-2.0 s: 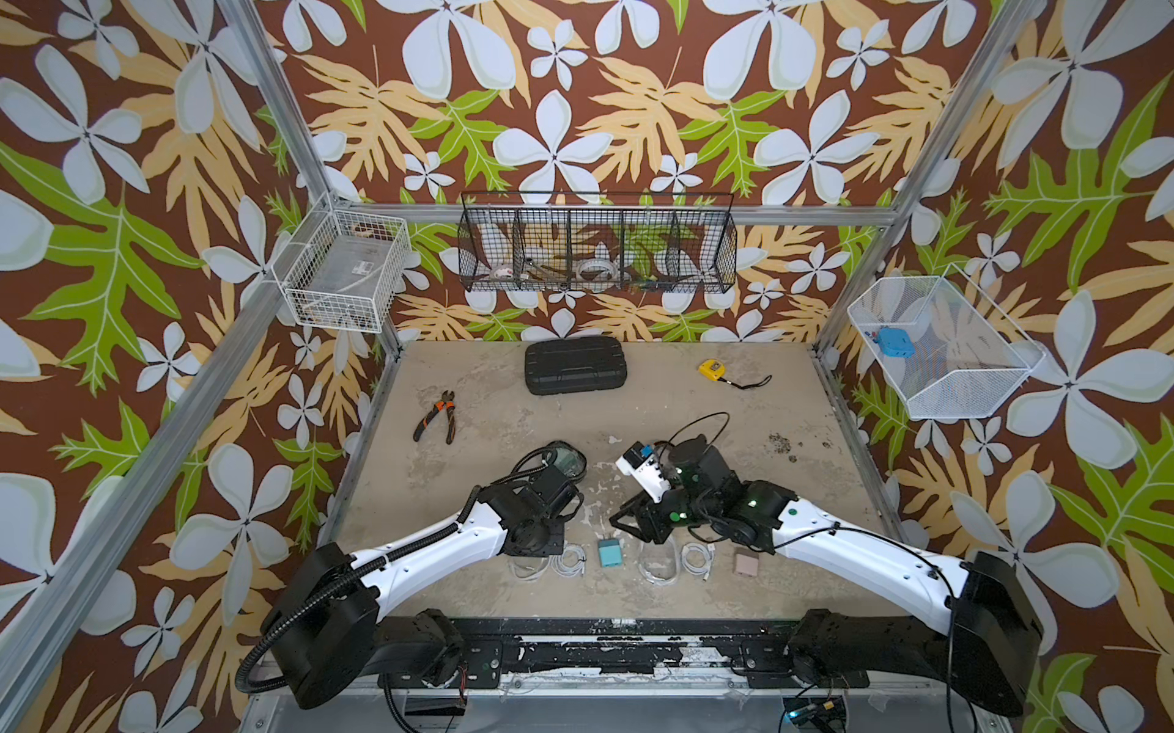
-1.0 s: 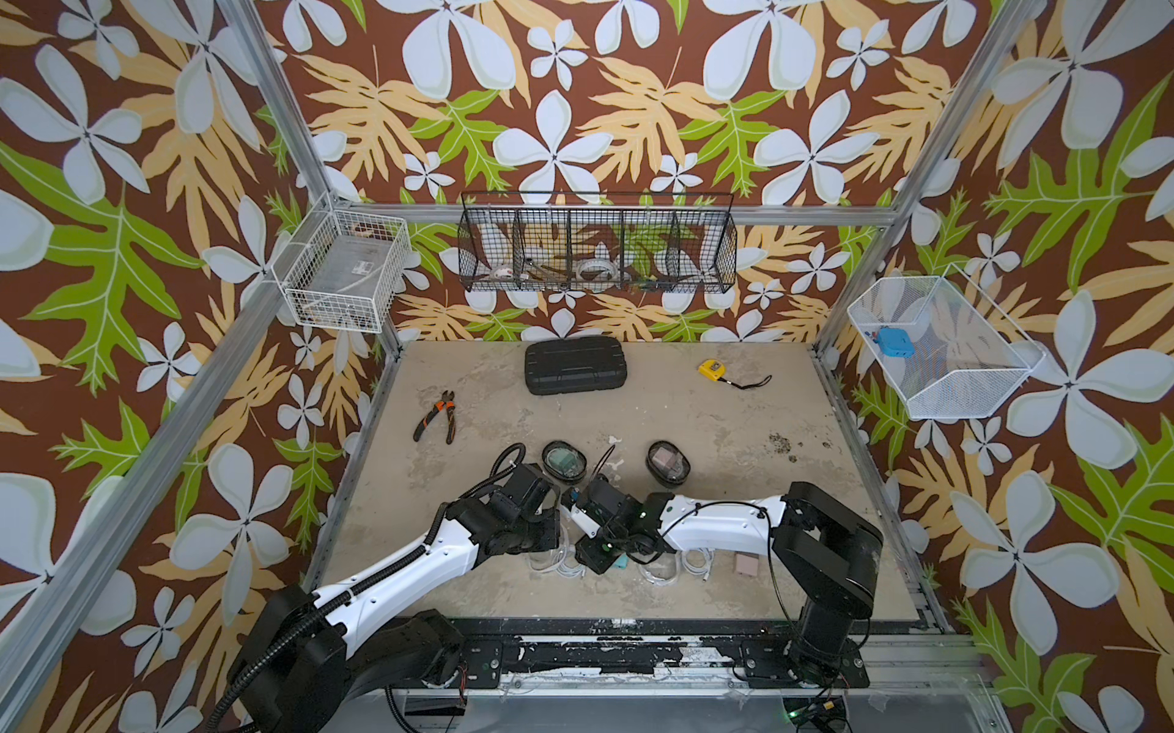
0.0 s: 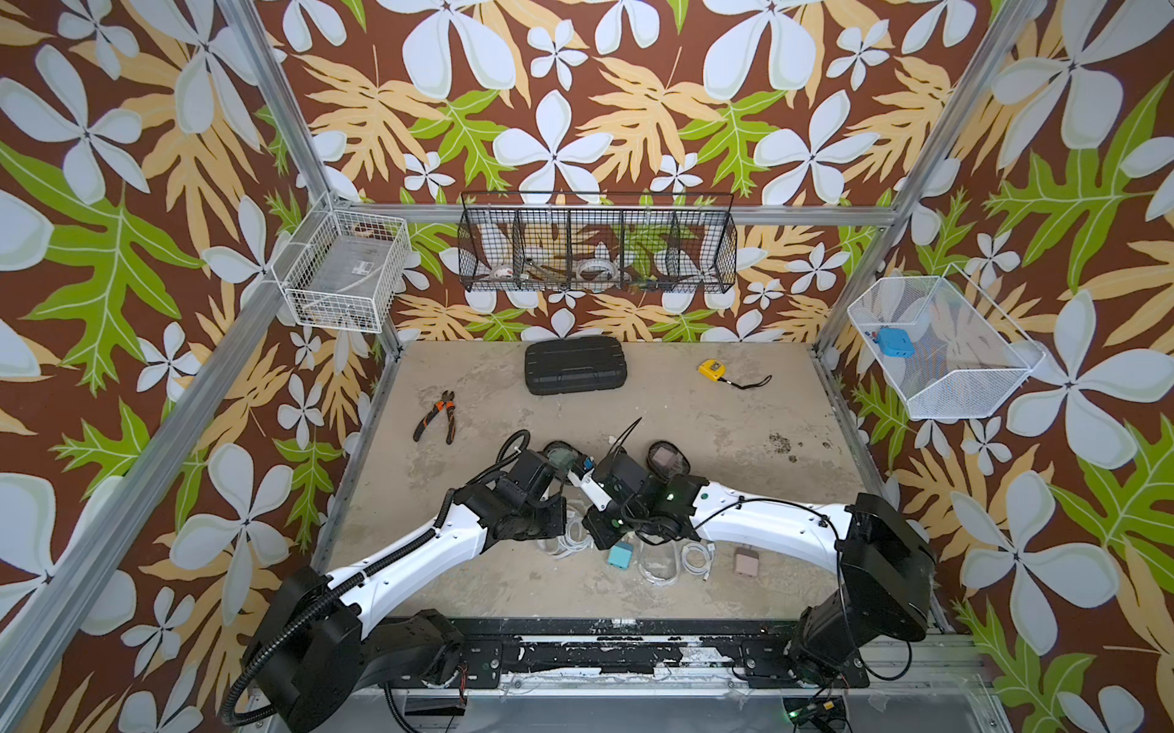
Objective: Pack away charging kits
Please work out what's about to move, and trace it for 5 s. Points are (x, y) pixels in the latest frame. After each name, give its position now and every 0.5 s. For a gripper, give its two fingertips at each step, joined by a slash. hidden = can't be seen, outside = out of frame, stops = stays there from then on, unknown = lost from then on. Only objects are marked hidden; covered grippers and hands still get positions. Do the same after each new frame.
clear oval zip pouch: (560, 531) (565, 530) (569, 529) (571, 527) (569, 526) (562, 526) (576, 524) stops
robot's right gripper: (585, 524)/(586, 524) (594, 537)/(594, 537) (578, 522)/(579, 522) (589, 522)/(589, 522) (584, 526)/(590, 521) (588, 529)/(605, 519) (604, 557)/(624, 553) (608, 562)/(633, 559) (600, 551)/(623, 547) (598, 557)/(617, 552) (605, 558)/(617, 554)

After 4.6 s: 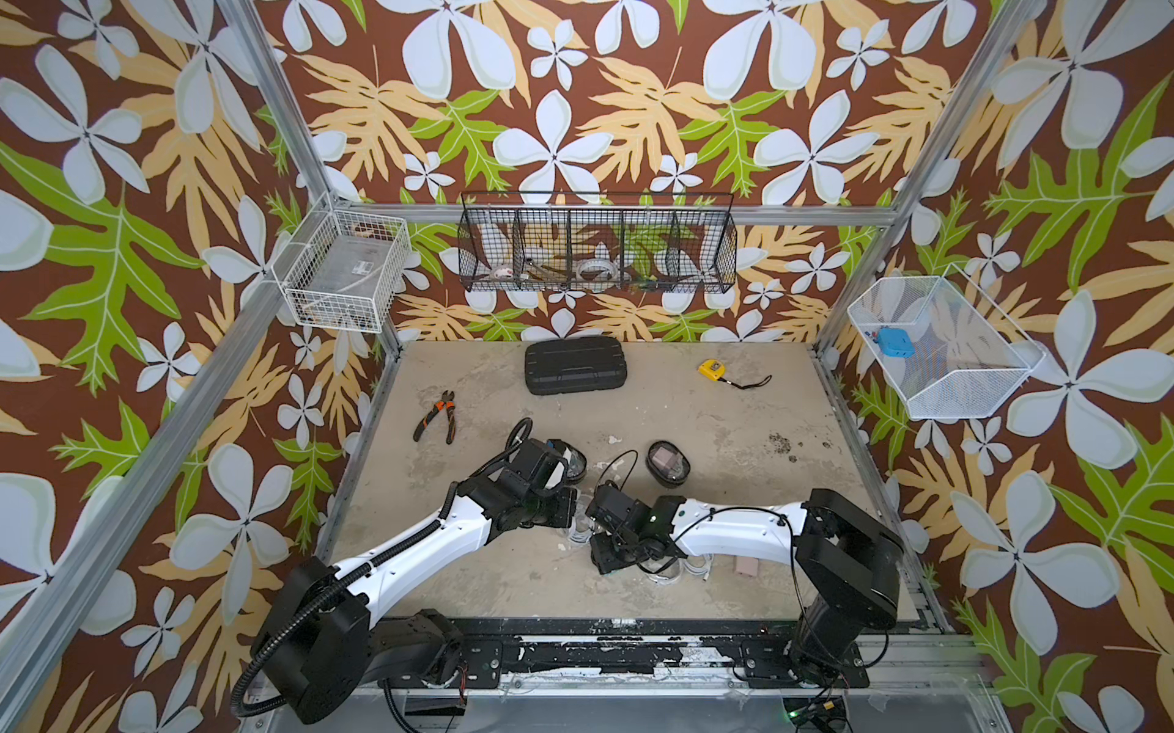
robot's left gripper: (573, 510)/(575, 510) (571, 512)/(573, 512) (579, 519)/(581, 520) (583, 522)/(585, 522) (581, 526)/(583, 526) (581, 524)/(582, 523) (577, 525)/(591, 523) (554, 529)/(573, 526) (558, 543)/(570, 540) (556, 537)/(575, 532) (550, 541)/(577, 533)
robot's right gripper: (595, 560)/(617, 553) (604, 550)/(617, 545) (587, 520)/(600, 516) (584, 531)/(597, 528) (582, 530)/(599, 526) (578, 540)/(592, 537) (591, 520)/(608, 515) (587, 527)/(600, 524) (589, 530)/(594, 529) (592, 524)/(592, 524) (597, 523)/(597, 522)

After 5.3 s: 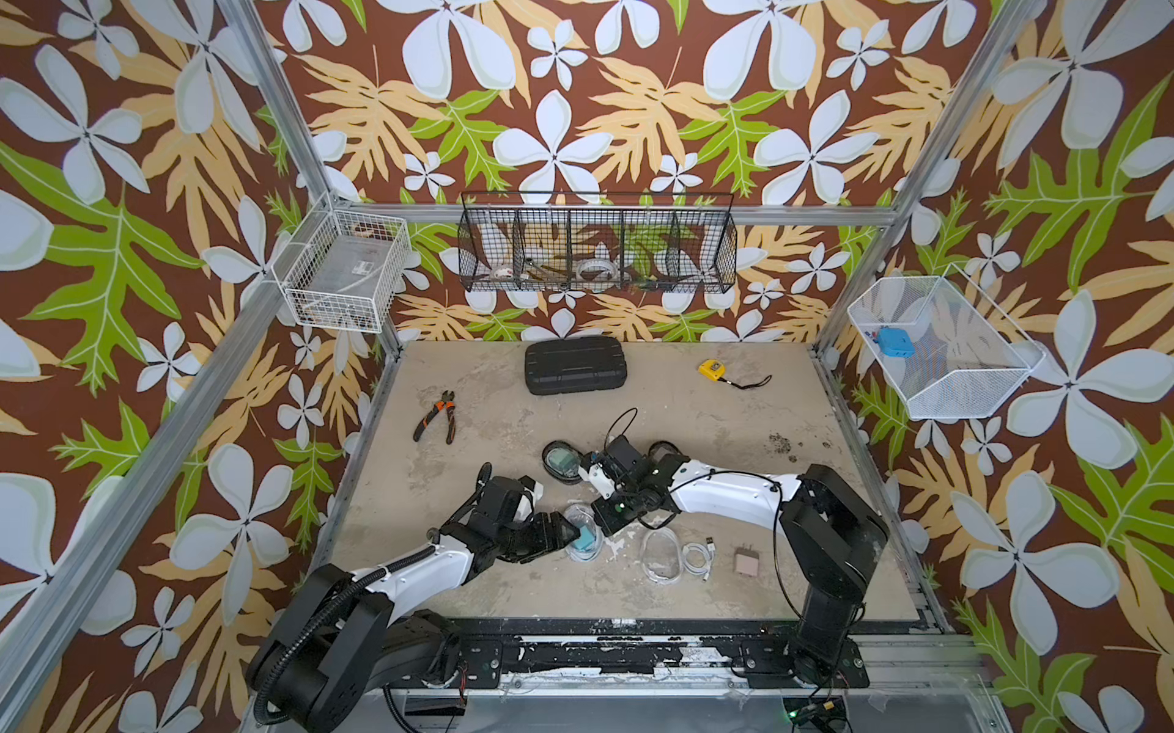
clear oval zip pouch: (580, 531) (582, 534) (585, 536) (589, 537) (591, 537) (587, 533) (576, 497) (568, 473) stops
coiled white cable: (581, 542) (584, 545) (587, 547) (591, 548) (594, 548) (591, 542) (581, 506) (573, 482) stops
teal charger block: (581, 539) (583, 543) (586, 545) (591, 546) (593, 546) (590, 542) (581, 506) (573, 481) stops
robot's left gripper: (554, 544)/(579, 534) (568, 547)/(587, 535) (570, 546)/(586, 534) (577, 545)/(594, 533) (586, 546)/(599, 536) (588, 544)/(595, 537) (576, 492)/(584, 483) (565, 484)/(571, 472) stops
robot's right gripper: (597, 522)/(598, 522) (598, 527)/(598, 526) (599, 530)/(600, 530) (606, 530)/(606, 530) (605, 527)/(605, 526) (602, 524)/(607, 521) (606, 531)/(613, 526) (580, 505)/(590, 500) (566, 501)/(575, 496) stops

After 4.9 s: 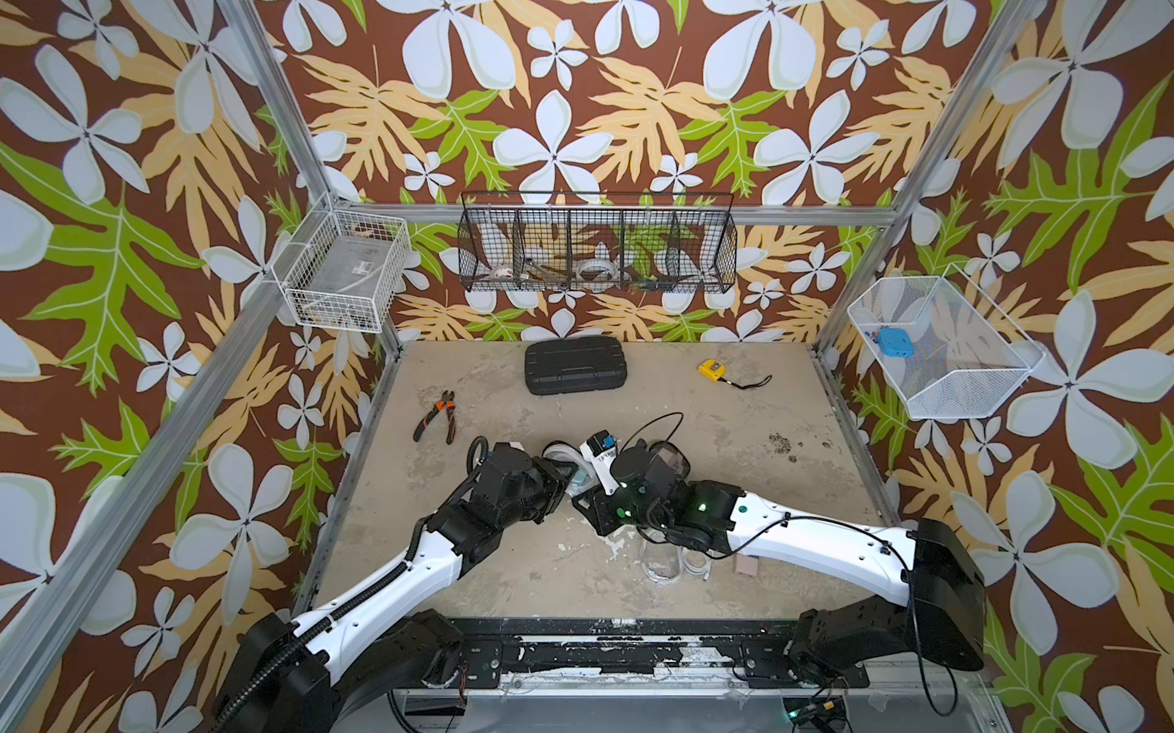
clear oval zip pouch: (567, 471) (565, 471) (565, 471) (565, 471) (570, 472) (577, 473) (588, 484) (598, 511) (609, 525) stops
coiled white cable: (572, 478) (570, 478) (570, 478) (570, 478) (575, 478) (582, 478) (591, 488) (599, 516) (609, 531) (614, 535) (613, 524)
teal charger block: (574, 478) (572, 478) (572, 478) (572, 478) (577, 479) (582, 481) (589, 495) (596, 524) (608, 541) (610, 542) (604, 528)
robot's left gripper: (569, 479)/(576, 466) (568, 478)/(574, 465) (568, 478)/(574, 465) (569, 476)/(575, 464) (573, 480)/(579, 467) (574, 476)/(580, 465) (590, 488)/(598, 484) (592, 519)/(599, 518) (612, 532)/(618, 537) stops
robot's right gripper: (574, 501)/(583, 496) (571, 496)/(579, 492) (572, 497)/(580, 493) (575, 494)/(575, 494) (589, 498)/(589, 498) (609, 489)/(610, 489) (619, 481)/(619, 481) (623, 471)/(623, 471) (626, 489)/(637, 470) (622, 523)/(624, 516) (625, 512)/(626, 511)

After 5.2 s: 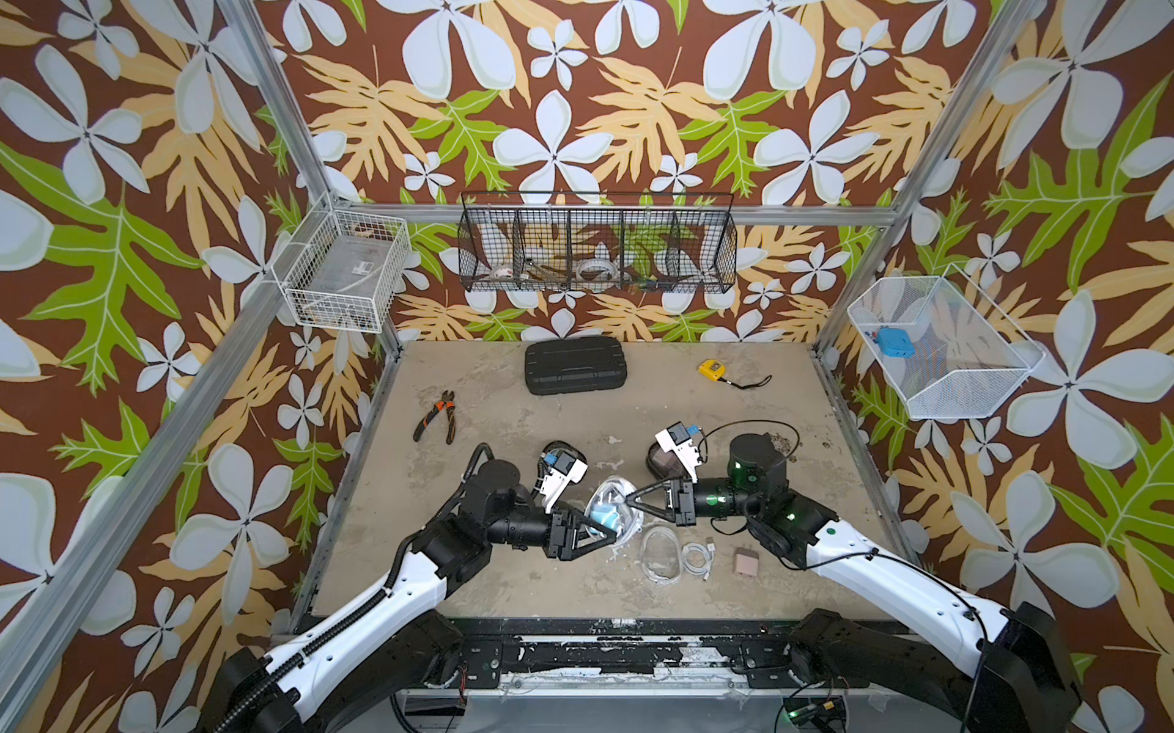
clear oval zip pouch: (613, 513) (610, 483) (607, 470) (602, 463) (601, 463) (599, 461) (597, 460) (596, 460) (598, 465) (601, 479) (616, 512)
coiled white cable: (613, 515) (610, 485) (607, 472) (602, 464) (601, 465) (599, 463) (597, 462) (596, 462) (598, 467) (600, 481) (615, 512)
teal charger block: (602, 519) (599, 485) (594, 472) (589, 464) (588, 465) (586, 463) (584, 462) (583, 462) (585, 465) (590, 476) (606, 501)
robot's left gripper: (605, 528)/(615, 537) (600, 481)/(605, 478) (599, 469)/(601, 466) (591, 459)/(593, 455) (593, 466)/(596, 459) (592, 465)/(595, 458) (590, 464)/(593, 457) (589, 463)/(592, 456) (589, 470)/(593, 464) (590, 477)/(597, 477) (608, 506)/(614, 512)
robot's right gripper: (627, 500)/(628, 500) (631, 475)/(631, 475) (624, 467)/(624, 467) (636, 469)/(641, 466) (612, 493)/(619, 488) (610, 494)/(619, 487) (605, 488)/(610, 484) (625, 476)/(625, 476) (631, 454)/(632, 454) (641, 457)/(658, 437) (620, 497)/(626, 477)

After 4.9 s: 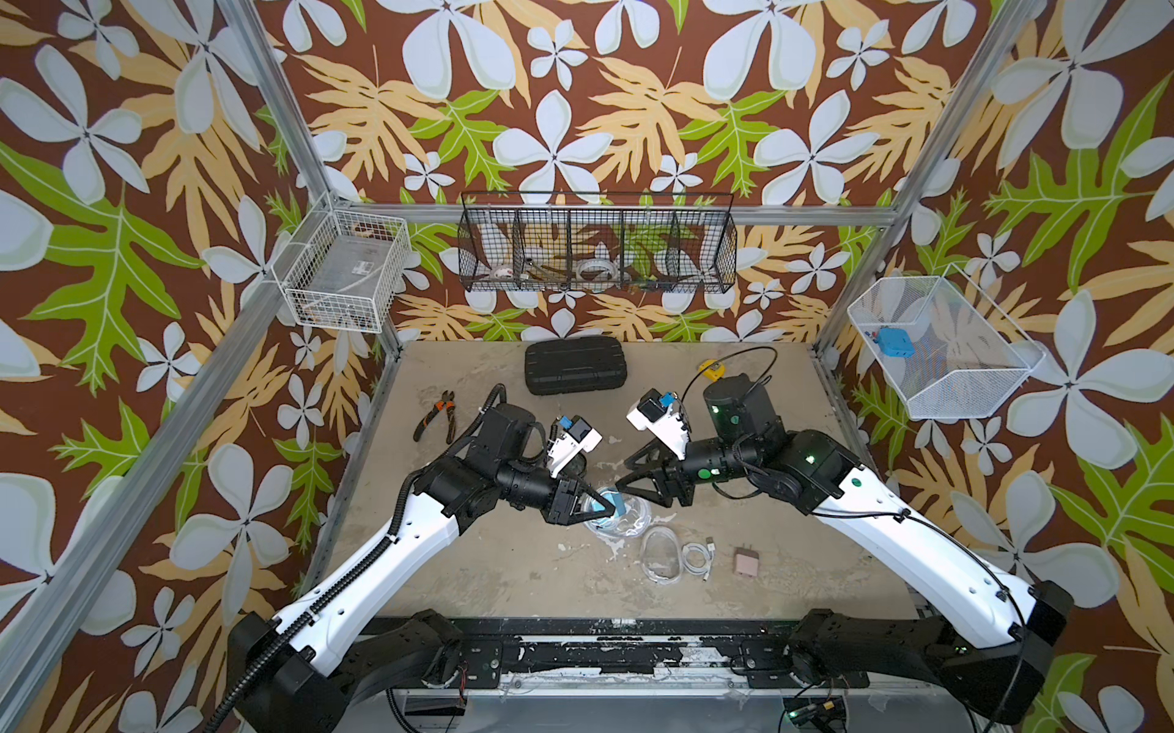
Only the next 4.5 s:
clear oval zip pouch: (618, 513) (609, 506) (600, 498) (591, 491) (581, 481) (572, 469) (571, 461) stops
coiled white cable: (616, 513) (608, 506) (599, 498) (591, 491) (581, 481) (572, 469) (571, 461) stops
teal charger block: (607, 502) (599, 495) (591, 487) (583, 480) (570, 472) (565, 459) (564, 451) stops
robot's left gripper: (608, 505)/(614, 511) (608, 509)/(614, 515) (596, 496)/(606, 509) (584, 481)/(589, 486) (587, 468)/(589, 466) (573, 447)/(573, 443) stops
robot's right gripper: (618, 486)/(626, 466) (625, 512)/(628, 503) (626, 518)/(626, 518) (611, 492)/(611, 492) (602, 482)/(602, 482) (604, 484)/(609, 479) (604, 505)/(612, 491) (589, 495)/(597, 483) (584, 494)/(588, 488) (600, 476)/(601, 475)

